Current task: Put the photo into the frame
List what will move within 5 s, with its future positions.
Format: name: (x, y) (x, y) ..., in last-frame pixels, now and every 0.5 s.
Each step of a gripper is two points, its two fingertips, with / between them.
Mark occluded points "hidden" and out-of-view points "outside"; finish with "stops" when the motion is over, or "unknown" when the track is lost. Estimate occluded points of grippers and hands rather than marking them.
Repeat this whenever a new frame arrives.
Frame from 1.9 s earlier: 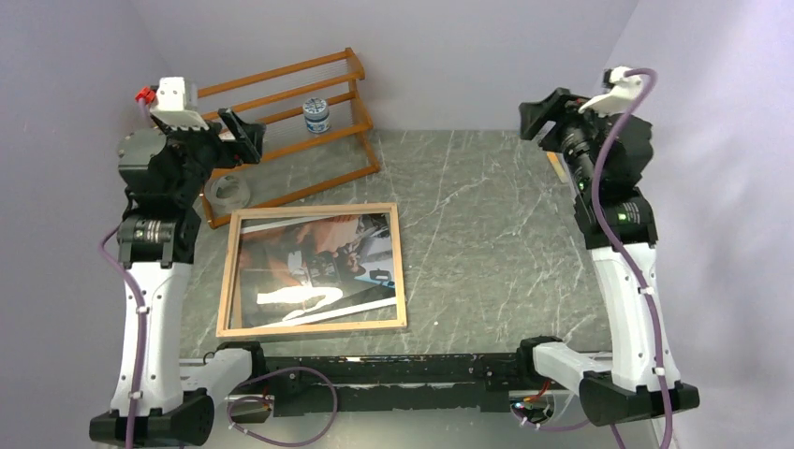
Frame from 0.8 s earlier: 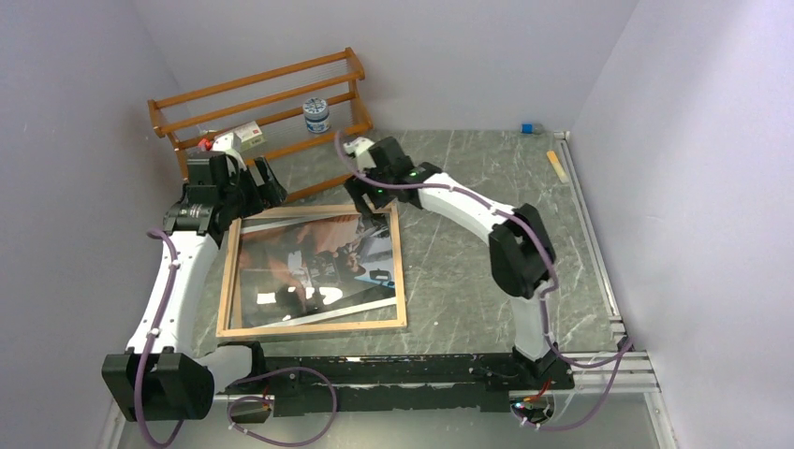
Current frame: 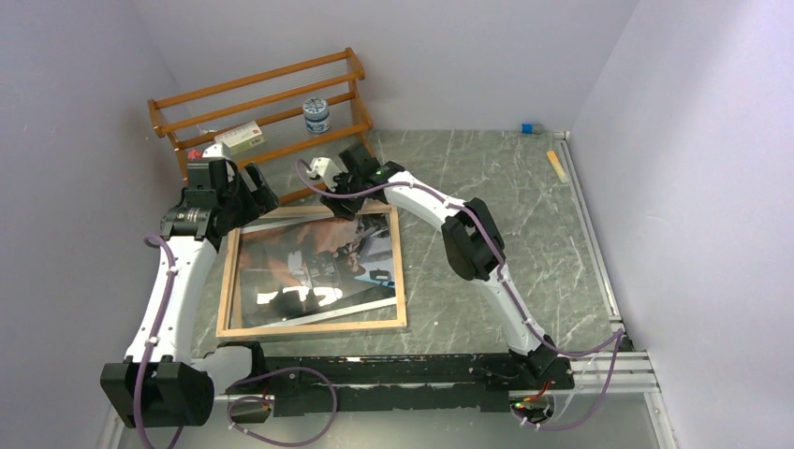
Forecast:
light wooden picture frame: (313, 268) (311, 269) (308, 269) (337, 263) (368, 257) (405, 239) (439, 220) (450, 223) (455, 225) stops
robot's left gripper: (246, 215)/(277, 199) (247, 214)/(277, 198) (247, 213)/(278, 198) (245, 211)/(276, 195) (244, 210)/(275, 194) (251, 206)/(280, 190) (256, 205)/(284, 189) (265, 207)/(291, 191) (267, 208)/(293, 192) (266, 213)/(292, 197) (273, 253)/(297, 235)
robot's right gripper: (337, 218)/(343, 202) (337, 218)/(339, 209) (337, 216)/(339, 208) (345, 202)/(347, 194) (391, 205)/(394, 198) (462, 208)/(467, 204) (504, 208)/(511, 207) (511, 224)/(517, 222) (515, 223)/(535, 220) (454, 200)/(478, 197) (401, 247)/(424, 242)

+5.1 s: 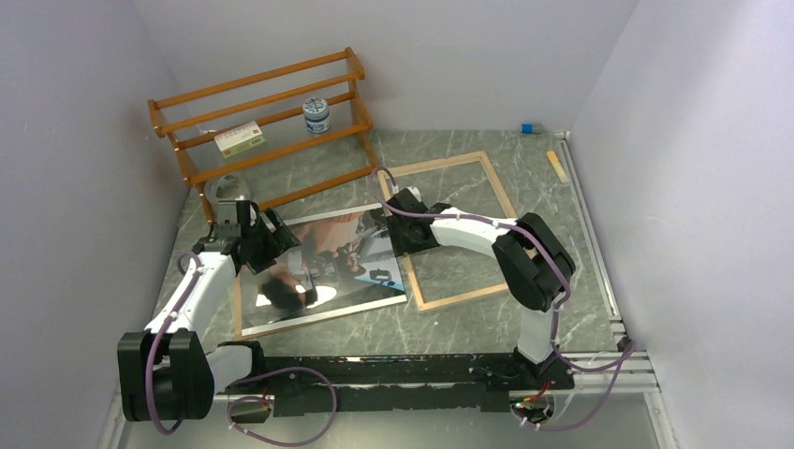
clear plastic sheet: (316, 265) (316, 265) (316, 265) (316, 265) (316, 265) (316, 265) (316, 265) (320, 262) (325, 256) (335, 248) (396, 220)
robot's left gripper: (275, 260)/(299, 242) (276, 260)/(299, 240) (278, 259)/(300, 240) (285, 270)/(305, 251) (285, 273)/(305, 254) (298, 254)/(312, 240) (300, 255)/(313, 243) (300, 255)/(312, 243) (299, 254)/(313, 241) (283, 243)/(306, 222) (294, 247)/(311, 218)
robot's right gripper: (401, 250)/(422, 245) (412, 250)/(419, 249) (398, 244)/(422, 241) (381, 262)/(399, 262) (371, 226)/(387, 229) (356, 194)/(366, 196) (352, 198)/(362, 201) (348, 200)/(354, 204) (360, 226)/(360, 226) (388, 214)/(388, 214) (442, 190)/(442, 190)

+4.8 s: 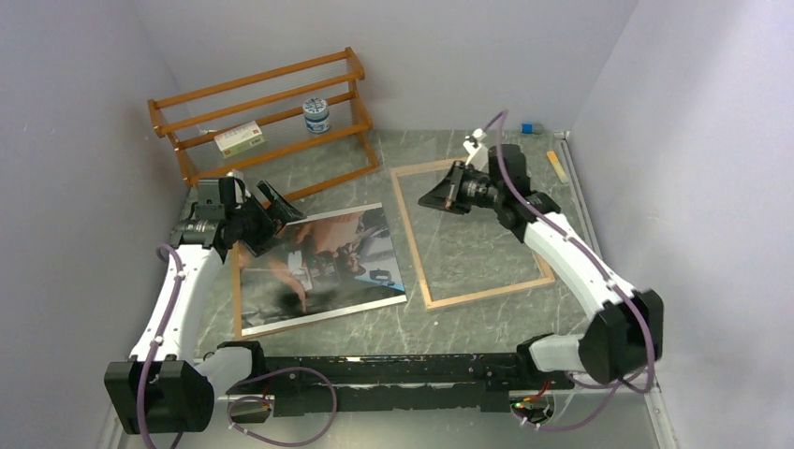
clear plastic sheet: (368, 231) (436, 205) (456, 192) (460, 187) (468, 179) (476, 172) (476, 174) (457, 184) (409, 193) (368, 192) (349, 183)
robot's left gripper: (282, 240)/(304, 216) (317, 263)/(323, 227) (364, 246)/(363, 209) (397, 215)/(394, 177) (401, 223)/(400, 183) (406, 214)/(404, 183) (407, 193)/(405, 179) (407, 170)/(407, 170) (381, 163)/(381, 163) (353, 178)/(353, 178) (338, 181)/(338, 181)
robot's right gripper: (420, 200)/(420, 201) (477, 172)/(477, 172) (486, 166)/(486, 166) (491, 162)/(491, 162) (499, 154)/(499, 154) (493, 154)/(493, 154) (502, 162)/(502, 162) (511, 178)/(513, 195) (530, 226)/(545, 252) (464, 241)/(475, 250) (417, 257)/(424, 260)

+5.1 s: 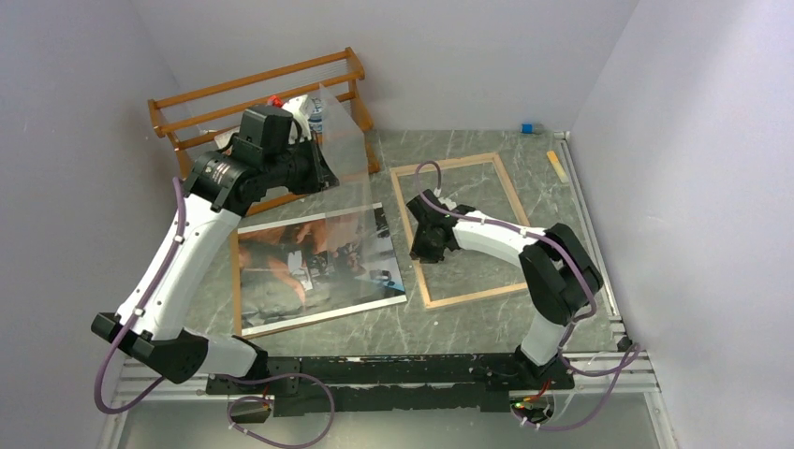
clear plastic sheet: (346, 181) (344, 180) (359, 169) (394, 146) (409, 136) (406, 144) (402, 152) (405, 195) (413, 219) (428, 223) (436, 224)
robot's left gripper: (337, 181)/(337, 181) (333, 177)/(333, 177) (342, 173)/(342, 173) (374, 145)/(374, 145) (374, 124)/(374, 124) (349, 103)/(349, 103) (347, 109)/(347, 108) (335, 177)/(349, 171) (342, 212)/(358, 204) (355, 216)/(371, 207) (372, 213)/(387, 205)
robot's right gripper: (415, 257)/(421, 259) (394, 257)/(403, 260) (415, 207)/(439, 219) (451, 159)/(470, 167) (462, 150)/(465, 142) (475, 152)/(472, 147) (471, 148)/(471, 148) (454, 182)/(454, 182) (457, 201)/(457, 201) (482, 200)/(482, 200) (481, 204)/(481, 204)

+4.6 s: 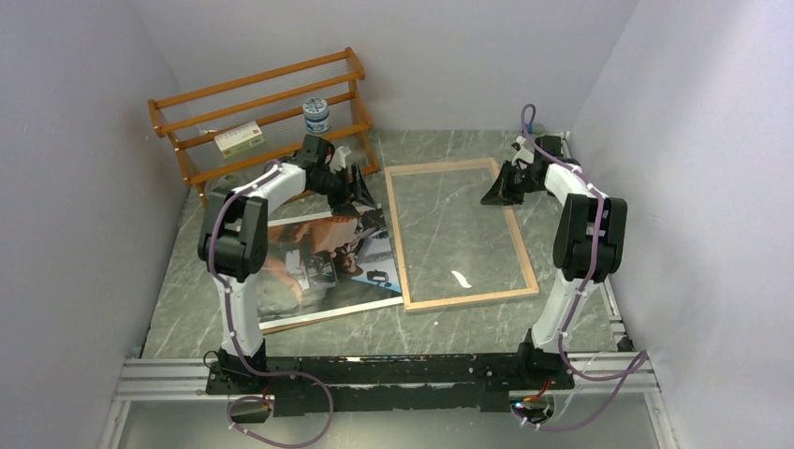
clear plastic sheet: (432, 223) (437, 224) (442, 225) (443, 226) (444, 227) (444, 227) (443, 228) (444, 226) (448, 223) stops
robot's left gripper: (360, 215)/(376, 206) (372, 214)/(386, 206) (374, 214)/(389, 206) (374, 216)/(388, 208) (373, 216)/(388, 209) (374, 219)/(388, 211) (377, 217)/(390, 210) (377, 214)/(387, 209) (383, 207)/(392, 203) (389, 195)/(397, 192) (389, 193)/(402, 188)

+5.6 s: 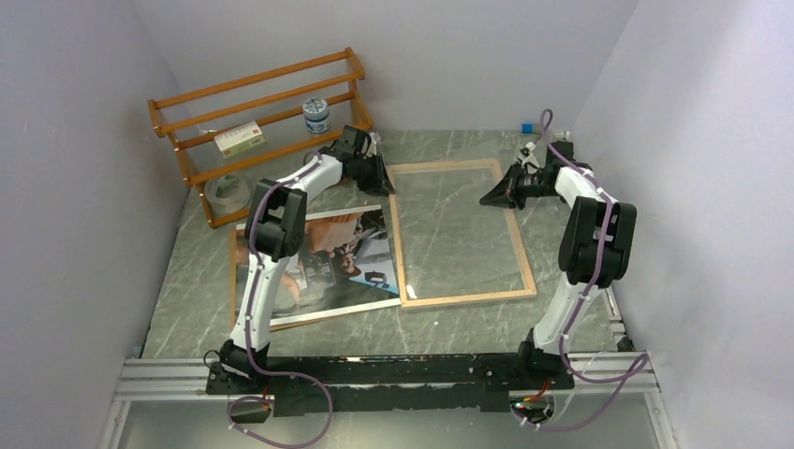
clear plastic sheet: (452, 222) (447, 206) (437, 198) (433, 215) (448, 226) (450, 226) (449, 226) (447, 225) stops
robot's left gripper: (388, 194)/(392, 192) (374, 198)/(385, 194) (349, 185)/(368, 179) (353, 197)/(372, 189) (376, 212)/(392, 205) stops
robot's right gripper: (482, 201)/(482, 201) (485, 177)/(485, 177) (458, 164)/(458, 165) (462, 196)/(462, 196) (481, 210)/(481, 210) (482, 208)/(482, 209) (478, 212)/(479, 213) (478, 209)/(478, 209) (476, 206)/(476, 206) (474, 203)/(474, 203) (473, 198)/(473, 199)

